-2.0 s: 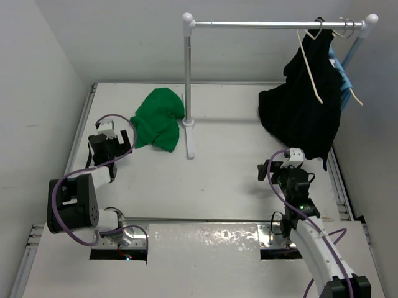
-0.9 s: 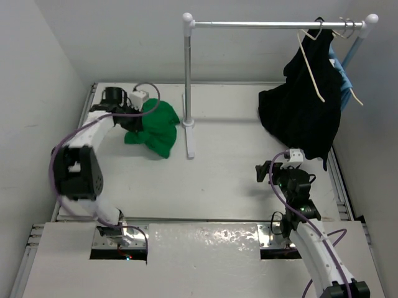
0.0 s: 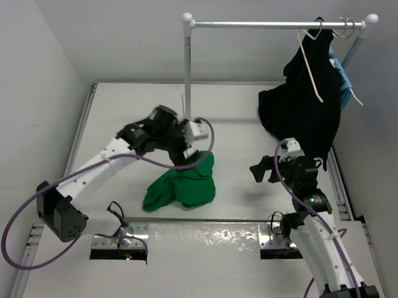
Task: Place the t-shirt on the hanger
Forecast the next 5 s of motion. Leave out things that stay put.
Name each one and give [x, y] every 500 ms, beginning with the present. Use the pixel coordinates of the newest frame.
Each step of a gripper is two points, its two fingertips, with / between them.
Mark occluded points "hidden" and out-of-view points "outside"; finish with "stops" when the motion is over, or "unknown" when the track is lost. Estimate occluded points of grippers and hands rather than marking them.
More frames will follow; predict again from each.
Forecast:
green t-shirt: [183, 183] [182, 183] [181, 182] [182, 175] [183, 164] [184, 154] [192, 146] [217, 154] [203, 159] [198, 157] [189, 118]
robot's left gripper: [188, 145]/[195, 167] [151, 174]/[158, 191] [159, 177]/[165, 191] [162, 175]/[162, 176] [150, 129]/[151, 130] [152, 96]/[154, 98] [179, 78]/[180, 80] [198, 96]/[199, 97] [145, 141]/[146, 143] [141, 151]/[142, 153] [130, 77]/[131, 78]
robot's right gripper: [250, 167]/[269, 163] [210, 194]/[220, 180] [199, 196]/[204, 186] [222, 169]/[222, 169] [252, 162]/[253, 162] [240, 141]/[245, 139] [226, 144]/[242, 134] [239, 145]/[257, 136] [231, 174]/[245, 167] [227, 180]/[228, 180] [240, 92]/[241, 92]

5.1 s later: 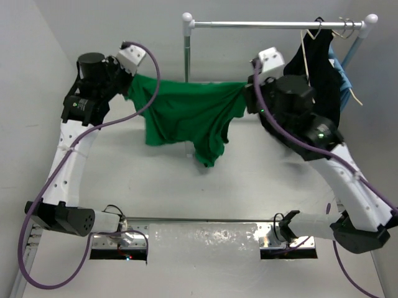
green t-shirt: [188, 112] [198, 119] [192, 130] [197, 101] [189, 141] [188, 149] [187, 151] [180, 159] stops
robot's left gripper: [129, 73]/[130, 74] [124, 74]/[126, 76] [134, 75]/[135, 76] [128, 72]/[130, 73] [122, 151]/[128, 169] [135, 135]/[146, 148] [138, 160]/[140, 163] [133, 159]/[136, 177] [138, 149]/[148, 160] [135, 164]/[136, 165] [121, 170]/[122, 171]
robot's right gripper: [244, 88]/[244, 88] [262, 101]/[263, 101] [255, 86]/[256, 86] [263, 91]/[264, 91] [241, 169]/[257, 159] [240, 155]/[247, 153] [240, 160]/[248, 159] [241, 156]/[248, 155] [233, 146]/[248, 138] [267, 70]/[283, 65] [294, 71]/[310, 70]

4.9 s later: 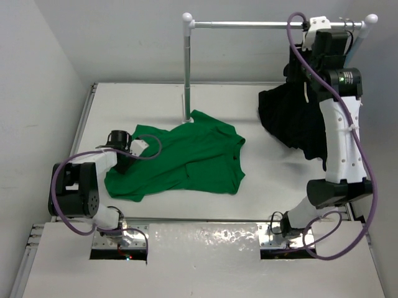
cream clothes hanger: [307, 58] [305, 58] [307, 55] [307, 53] [299, 62] [267, 100] [265, 138] [265, 148] [260, 148] [261, 151] [262, 153]
robot's left gripper: [121, 169]/[123, 170] [122, 170]/[123, 171] [123, 170]/[124, 171] [125, 163]/[126, 164] [129, 151]/[132, 154] [167, 148]/[172, 158] [210, 141]/[215, 152] [210, 153]/[211, 154] [182, 165]/[185, 171] [216, 133]/[218, 140] [217, 154]/[218, 155]
robot's right gripper: [292, 71]/[309, 69] [294, 81]/[304, 81] [300, 84]/[300, 84] [303, 81]/[303, 80] [292, 91]/[293, 91] [264, 123]/[265, 123] [263, 162]/[264, 162] [262, 170]/[262, 170] [256, 172]/[256, 171] [257, 174]/[258, 174] [259, 176]/[260, 176]

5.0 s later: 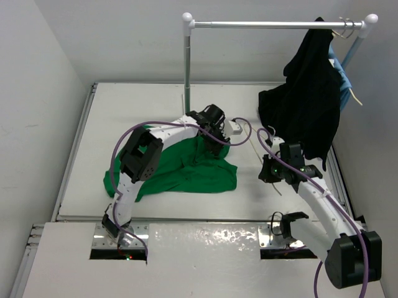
green t-shirt: [173, 161] [174, 162] [174, 162] [174, 163] [174, 162] [173, 160] [173, 159] [173, 158] [175, 157] [178, 154] [178, 160]
cream clothes hanger: [262, 153] [268, 154] [272, 153] [272, 153] [269, 153] [260, 158] [251, 163] [243, 166] [239, 159] [239, 148] [235, 149]
robot's left gripper: [218, 153]/[219, 155] [229, 163]/[230, 165] [231, 160]/[235, 174] [227, 153]/[229, 159] [221, 153]/[221, 154] [219, 133]/[219, 134] [217, 129]/[218, 130] [220, 134]/[220, 135] [222, 141]/[223, 142] [231, 142]/[232, 144] [230, 148]/[230, 150]
robot's right gripper: [259, 176]/[260, 176] [266, 174]/[267, 174] [269, 174]/[270, 174] [269, 174]/[270, 173] [266, 175]/[266, 174] [257, 179]/[258, 179] [244, 189]/[245, 189] [237, 188]/[238, 188] [234, 180]/[234, 180] [231, 162]/[232, 162] [230, 164]/[230, 164]

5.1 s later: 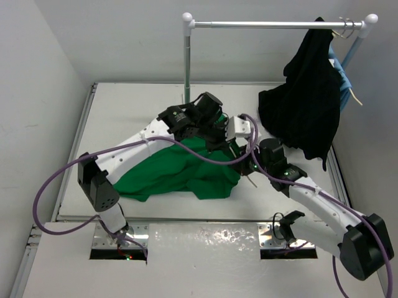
cream clothes hanger: [234, 149] [230, 151] [228, 153] [225, 153] [221, 155] [212, 155] [205, 149] [203, 146] [202, 146] [200, 150] [201, 152]
robot's left gripper: [230, 150]/[230, 151] [219, 160]/[217, 173] [191, 117]/[196, 138] [201, 120]/[197, 140] [205, 134]/[204, 138] [192, 143]/[192, 145] [182, 146]/[183, 148] [185, 146]/[186, 148] [185, 145]/[186, 146] [177, 149]/[178, 151] [177, 142]/[177, 144]
robot's right gripper: [229, 164]/[230, 164] [229, 167]/[229, 167] [229, 170]/[230, 170] [228, 172]/[229, 172] [228, 173]/[228, 172] [227, 165]/[235, 158] [237, 144]/[252, 140] [231, 158]/[238, 158] [229, 165]/[229, 165] [254, 154]/[254, 154] [252, 144]/[252, 144]

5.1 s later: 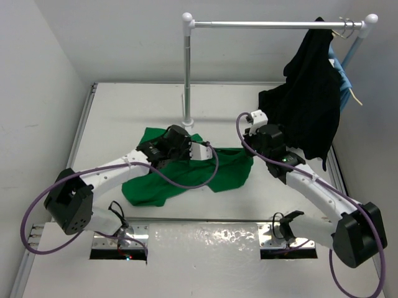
cream clothes hanger: [202, 152] [208, 156] [212, 156] [211, 157] [210, 158] [210, 157] [210, 156] [210, 156] [210, 155] stops
robot's left gripper: [183, 145]/[184, 147] [197, 149]/[197, 151] [203, 151]/[202, 153] [203, 154]/[202, 156] [201, 153]/[201, 155] [203, 151]/[202, 153] [203, 152]/[202, 154] [203, 152]/[203, 154] [202, 151]/[202, 153] [204, 152]/[204, 154] [206, 147]/[205, 153]
robot's right gripper: [243, 142]/[243, 142] [232, 152]/[245, 143] [220, 157]/[227, 145] [220, 153]/[220, 152] [230, 162]/[232, 160] [229, 170]/[231, 168] [231, 167]/[234, 163] [228, 170]/[232, 165] [225, 168]/[225, 167] [224, 169]/[225, 166] [225, 172]/[225, 172]

